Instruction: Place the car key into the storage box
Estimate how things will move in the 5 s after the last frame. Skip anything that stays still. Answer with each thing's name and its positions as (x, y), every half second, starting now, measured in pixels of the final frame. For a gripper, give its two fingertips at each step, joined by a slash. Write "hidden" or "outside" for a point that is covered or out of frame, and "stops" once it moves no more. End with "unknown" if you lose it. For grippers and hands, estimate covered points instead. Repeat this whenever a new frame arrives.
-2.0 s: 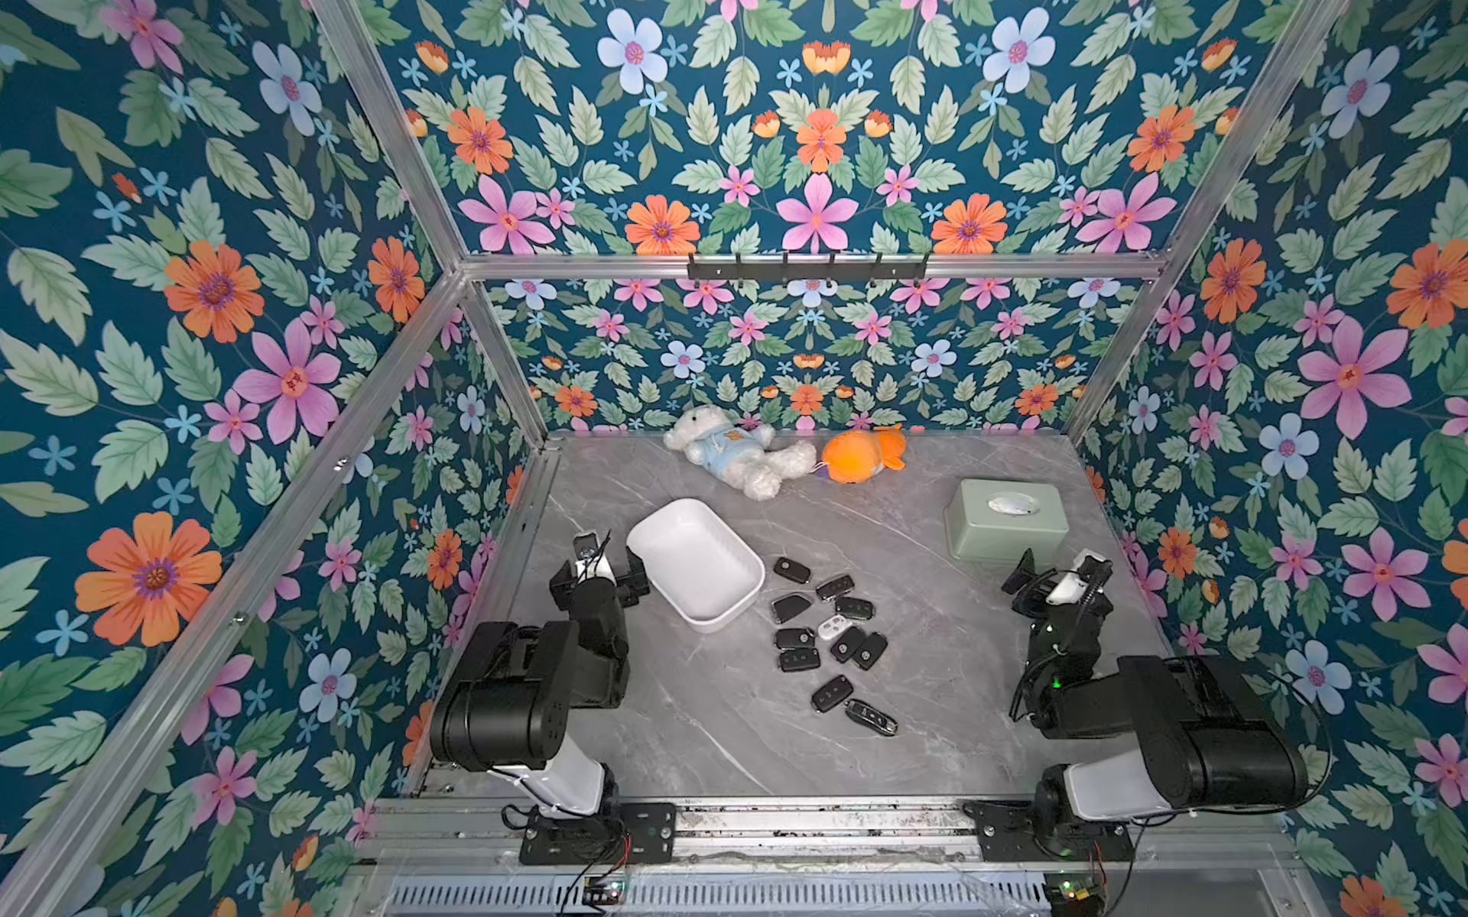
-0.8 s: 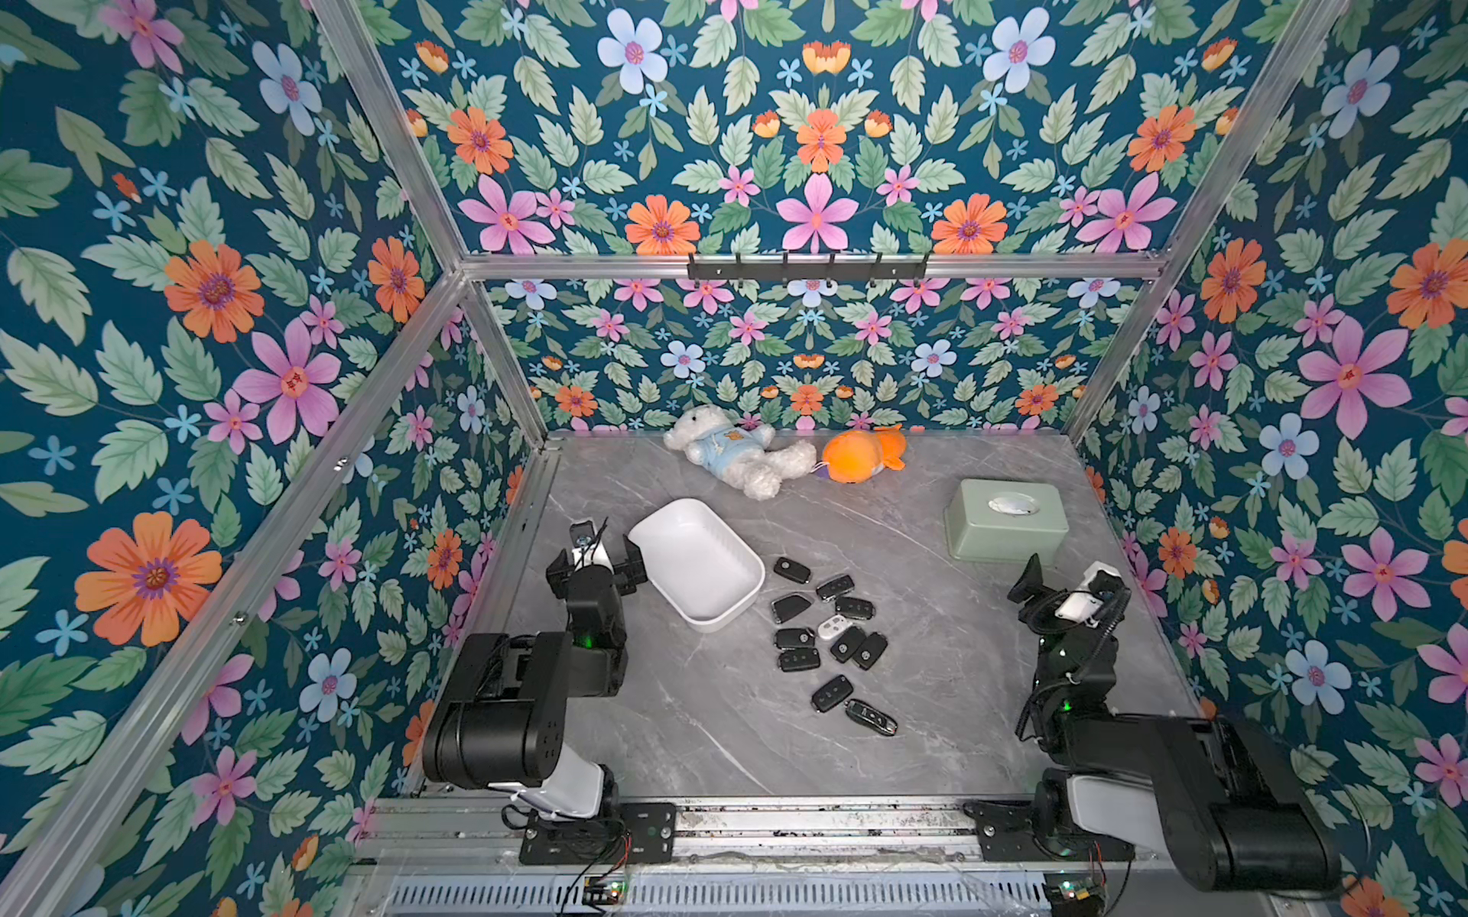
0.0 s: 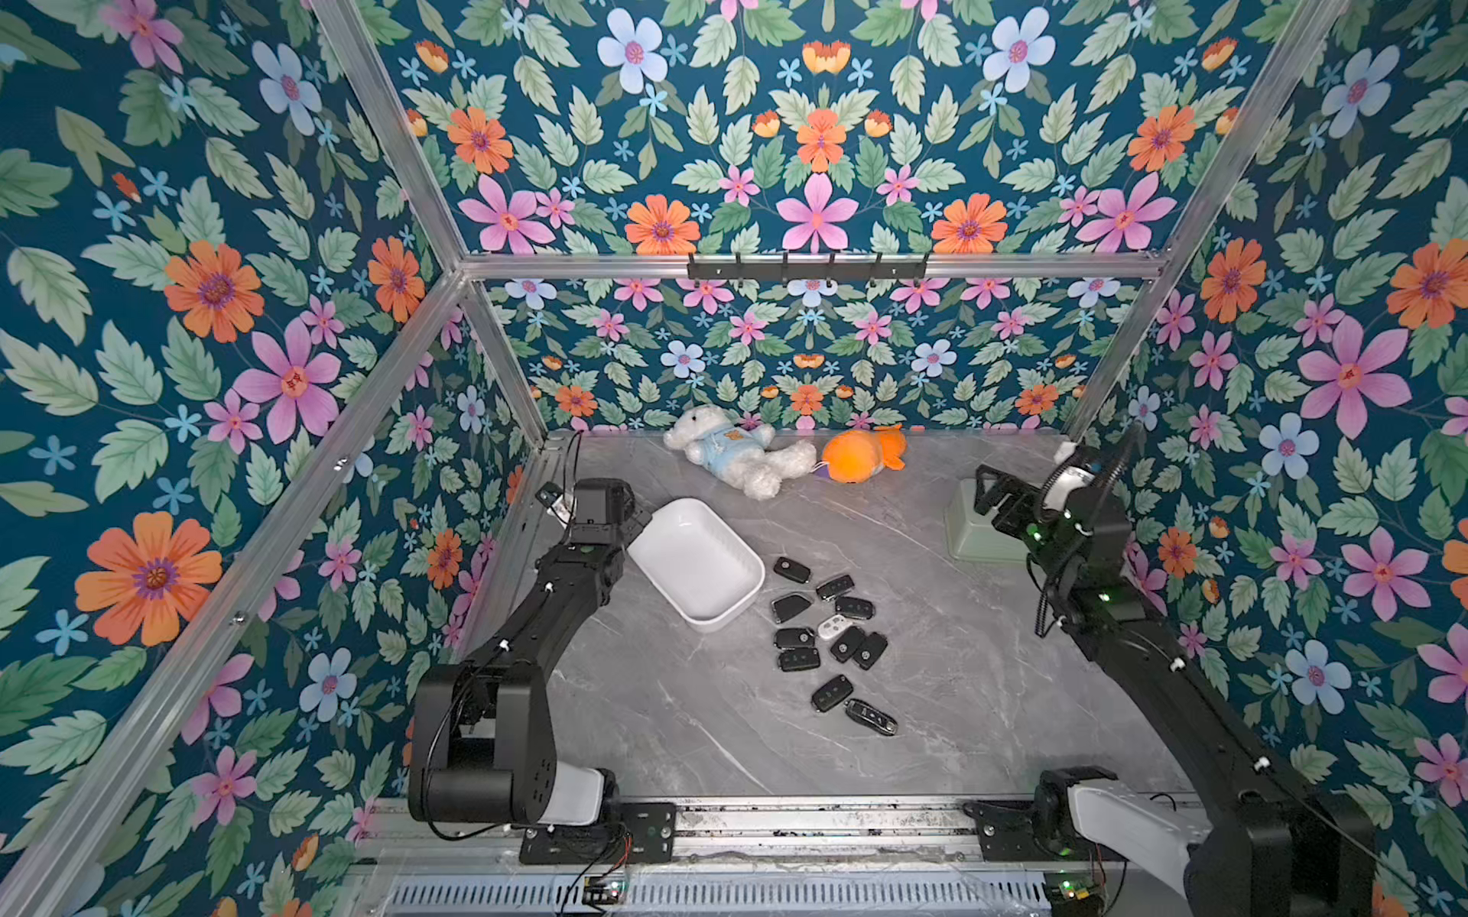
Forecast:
black car key: (791, 569) (791, 569) (791, 569) (791, 569) (791, 569) (792, 569) (794, 570) (793, 559) (789, 523) hidden hidden
robot's left gripper: (587, 550)/(626, 509) (645, 575)/(666, 547) (659, 557)/(664, 554) (654, 568)/(667, 562) (661, 568)/(664, 567) (659, 581)/(663, 580) (656, 578)/(680, 574) (624, 544)/(676, 523) (611, 550)/(658, 520) (618, 576)/(662, 544) (607, 579)/(654, 548)
robot's right gripper: (979, 468)/(1026, 489) (864, 488)/(907, 491) (809, 522)/(843, 514) (791, 549)/(822, 534) (782, 566)/(810, 548) (784, 578)/(811, 558) (788, 575)/(803, 564) (789, 561)/(804, 553) (766, 511)/(784, 508) (719, 528)/(737, 526) (714, 538)/(732, 538)

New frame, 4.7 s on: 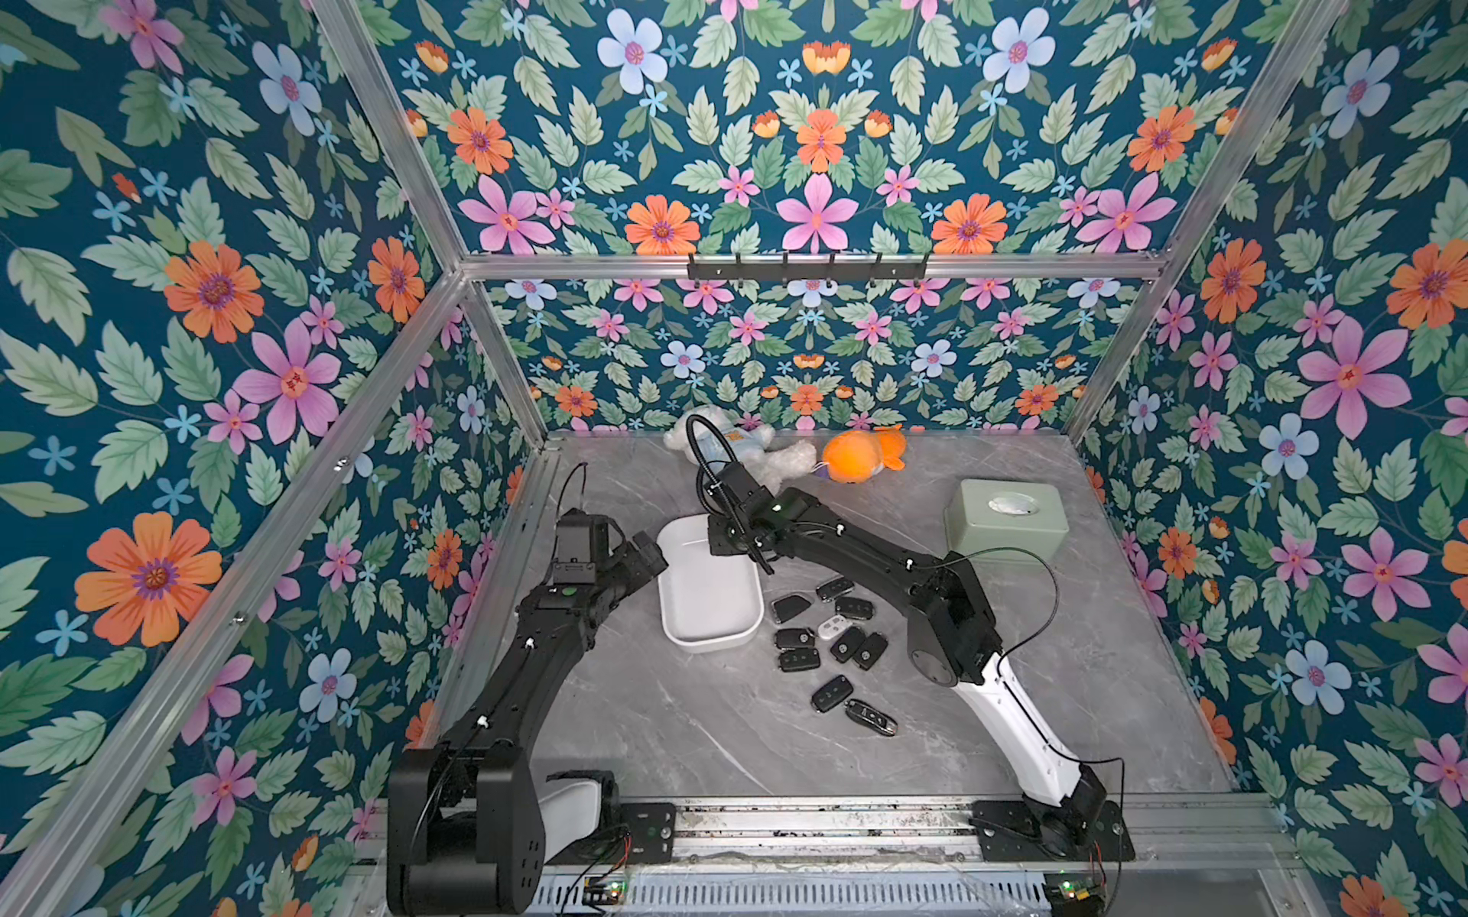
robot's left gripper: (614, 582)/(659, 550) (603, 579)/(651, 549) (603, 582)/(652, 552) (619, 563)/(666, 537) (687, 530)/(738, 521) (769, 526)/(820, 531) (810, 557)/(850, 573) (819, 569)/(853, 586) (815, 577)/(844, 594) stops
robot's right gripper: (716, 536)/(734, 535) (717, 543)/(734, 543) (709, 539)/(733, 539) (703, 489)/(738, 491) (776, 475)/(831, 487) (866, 529)/(916, 551) (890, 581)/(932, 609) stops

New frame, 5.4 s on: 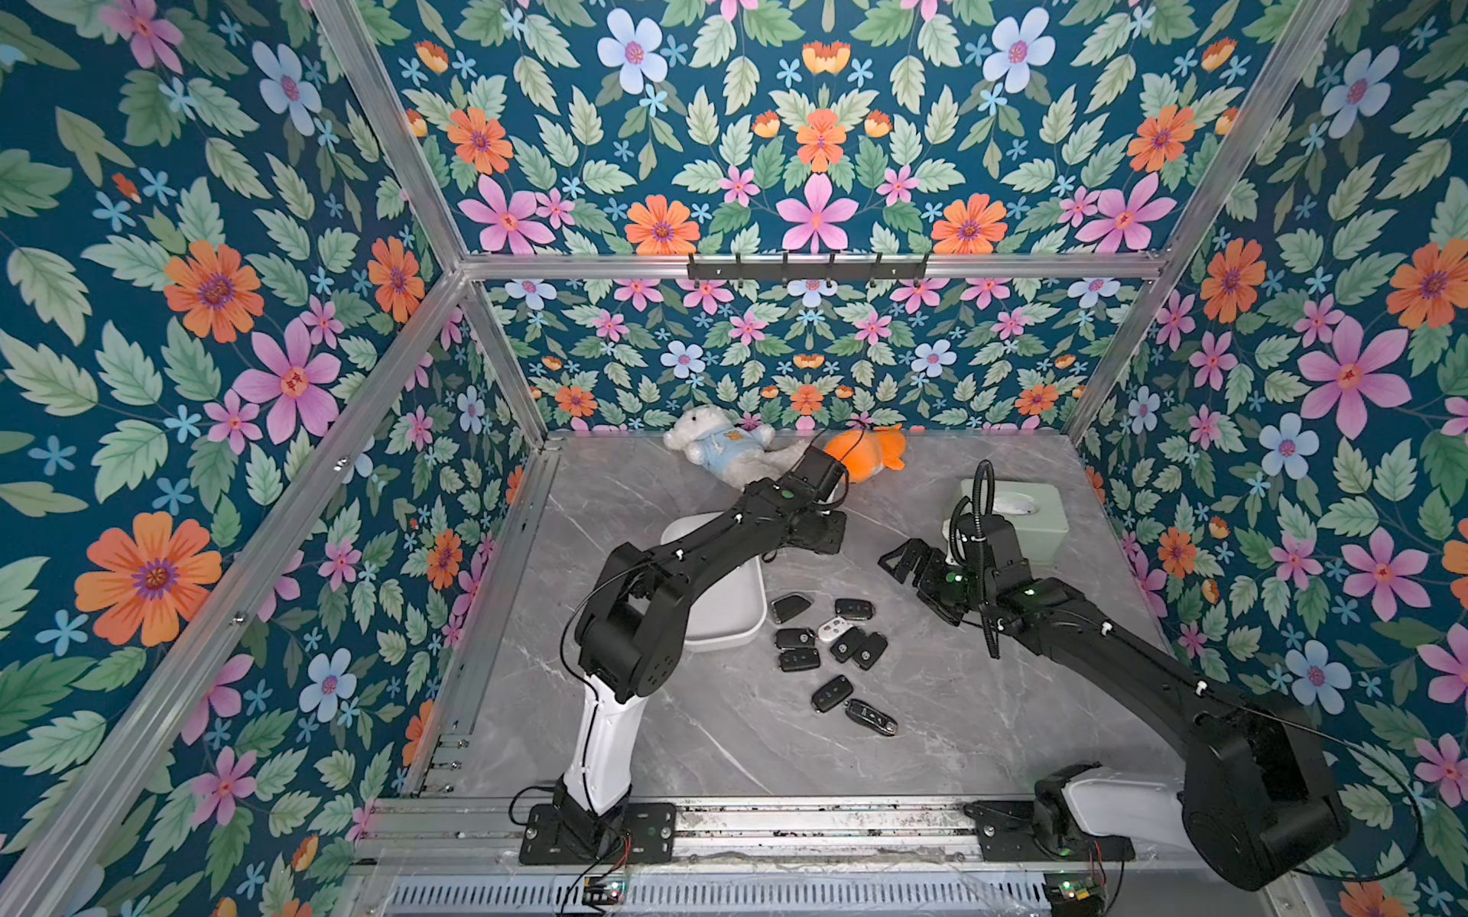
robot's left gripper: (819, 536)/(837, 539) (747, 520)/(765, 517) (707, 545)/(725, 540) (697, 565)/(714, 561) (700, 561)/(717, 558) (700, 557)/(719, 554) (688, 544)/(721, 536) (701, 547)/(752, 528) (731, 567)/(780, 543) stops
robot's right gripper: (880, 561)/(916, 592) (857, 543)/(886, 575) (841, 533)/(870, 564) (841, 532)/(870, 563) (845, 533)/(875, 565) (847, 536)/(877, 568) (841, 550)/(875, 578) (857, 596)/(896, 608) (869, 621)/(907, 623) (868, 629)/(906, 627) (857, 616)/(895, 612)

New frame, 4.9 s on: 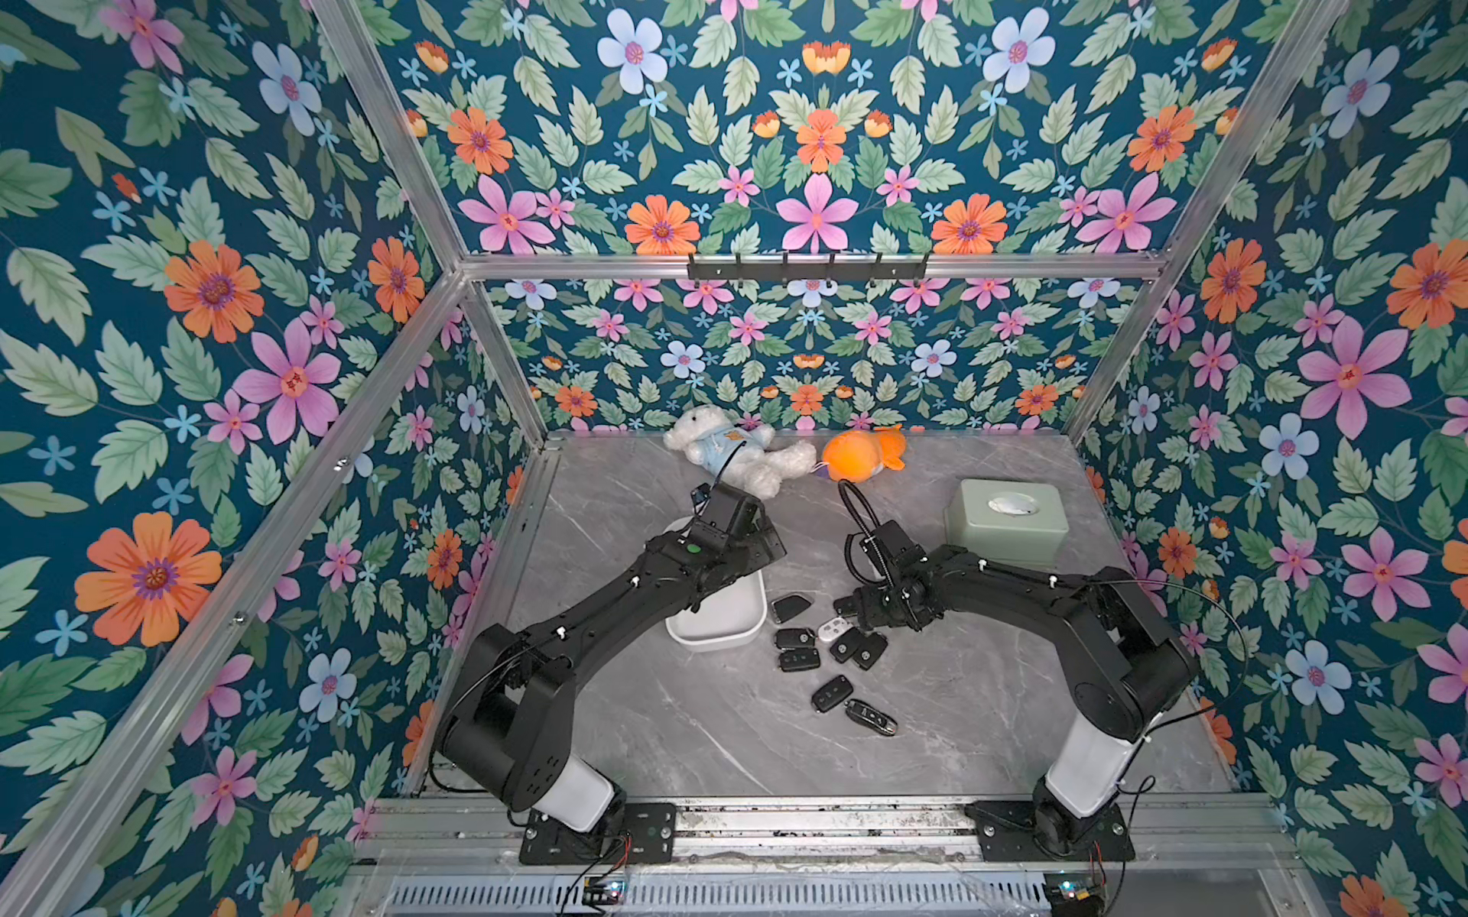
black oblong car key: (851, 605) (840, 589) (837, 589) (834, 594) (833, 586) (832, 585) (830, 585) (828, 579) (823, 569) (819, 559) (764, 555)
robot's left gripper: (727, 566)/(775, 541) (725, 563)/(774, 537) (722, 558)/(770, 533) (705, 558)/(753, 533) (690, 553)/(738, 528) (683, 552)/(730, 526) (676, 551)/(723, 524) (672, 553)/(719, 526) (663, 552)/(708, 524) (643, 554)/(687, 523) (626, 582)/(668, 548)
robot's right gripper: (859, 619)/(897, 615) (847, 605)/(886, 600) (842, 600)/(881, 599) (817, 600)/(854, 611) (812, 584)/(848, 600) (810, 566)/(845, 581) (808, 575)/(842, 583) (824, 582)/(843, 584) (827, 582)/(846, 584) (811, 547)/(830, 550) (741, 539)/(761, 540)

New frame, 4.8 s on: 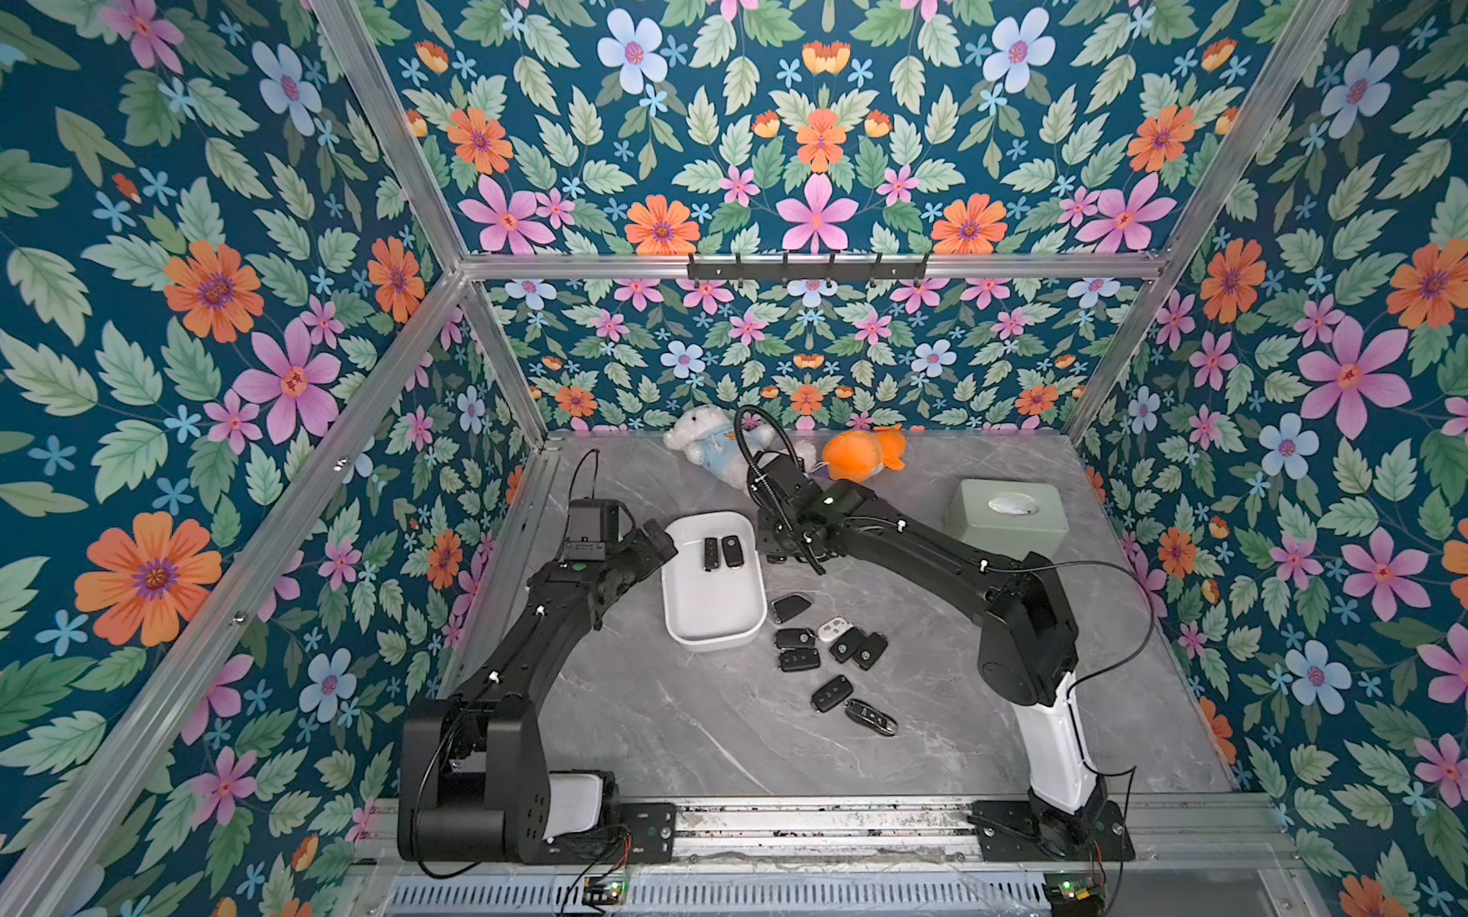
black oblong car key: (775, 548) (741, 570) (741, 589) (745, 589) (745, 589) (745, 589) (745, 589) (745, 589) (741, 590) stops
robot's left gripper: (629, 573)/(671, 540) (622, 590)/(664, 556) (620, 587)/(662, 554) (619, 588)/(661, 554) (623, 568)/(667, 538) (697, 527)/(747, 513) (787, 528)/(839, 528) (801, 561)/(841, 571) (785, 585)/(821, 601) (778, 601)/(814, 617) (785, 607)/(810, 619)
robot's right gripper: (765, 536)/(785, 537) (727, 560)/(746, 559) (732, 582)/(750, 580) (729, 584)/(757, 580) (719, 532)/(753, 532) (794, 527)/(844, 542) (899, 552)/(939, 578) (900, 588)/(938, 612) stops

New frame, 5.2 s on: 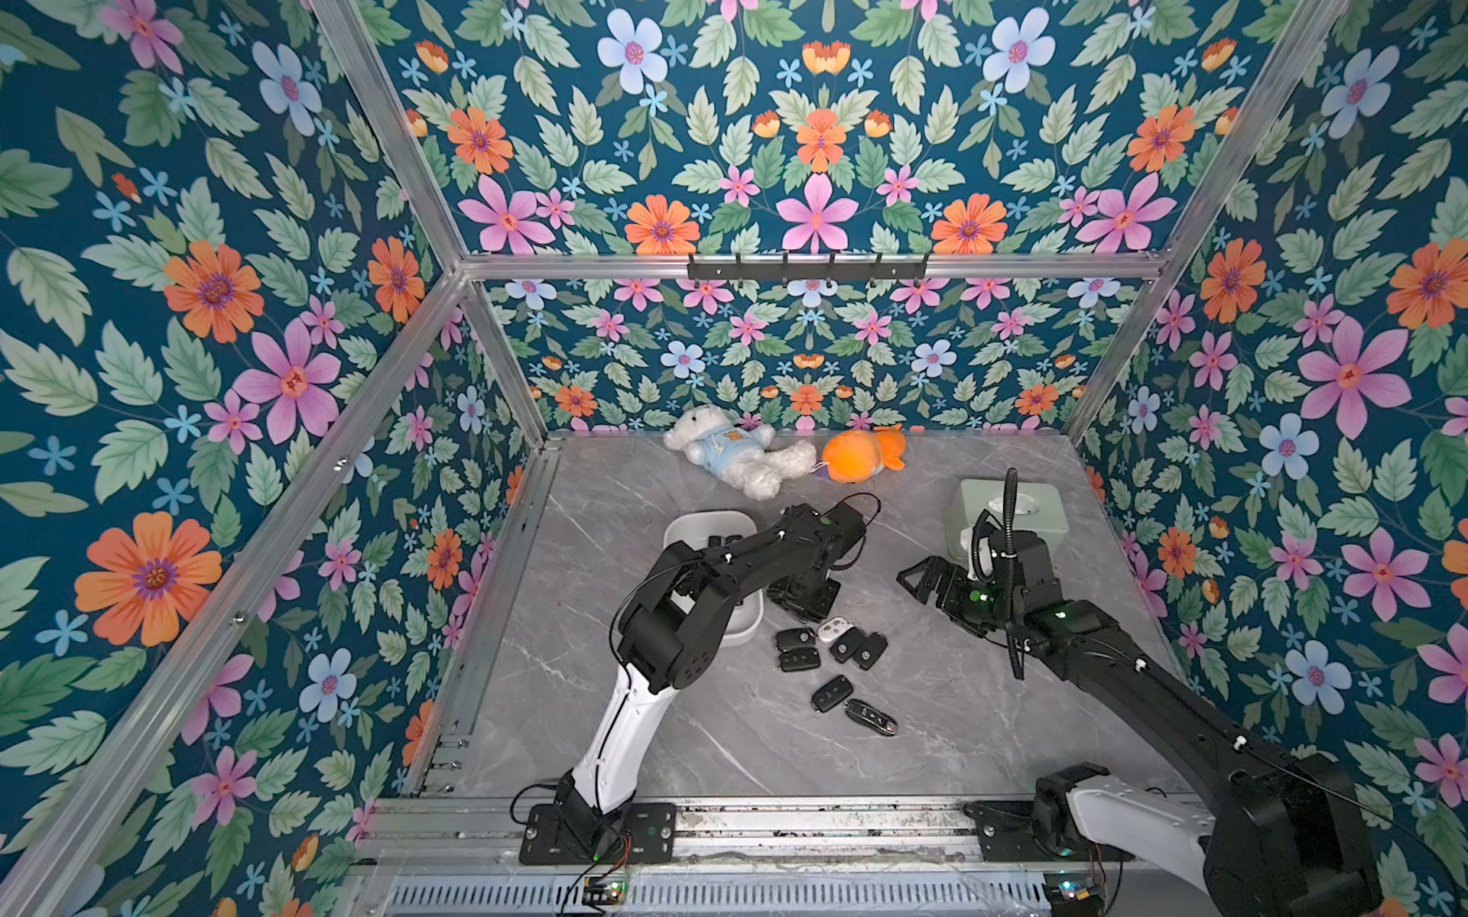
black tapered car key: (791, 603) (789, 590) hidden hidden hidden (690, 557) (691, 558) (692, 559) (693, 559) hidden (693, 559)
robot's left gripper: (788, 609)/(810, 619) (794, 599)/(815, 608) (804, 571)/(827, 577) (761, 550)/(785, 552) (697, 560)/(720, 557) (682, 561)/(704, 559) (684, 558)/(706, 558) (678, 553)/(708, 553) (713, 543)/(749, 544) (769, 574)/(807, 578) (804, 605)/(839, 615)
robot's right gripper: (898, 577)/(936, 602) (898, 577)/(936, 602) (888, 571)/(921, 597) (860, 554)/(887, 582) (843, 549)/(871, 577) (851, 550)/(882, 577) (855, 548)/(888, 575) (860, 550)/(894, 577) (866, 567)/(901, 593) (881, 593)/(915, 619) (897, 600)/(933, 629)

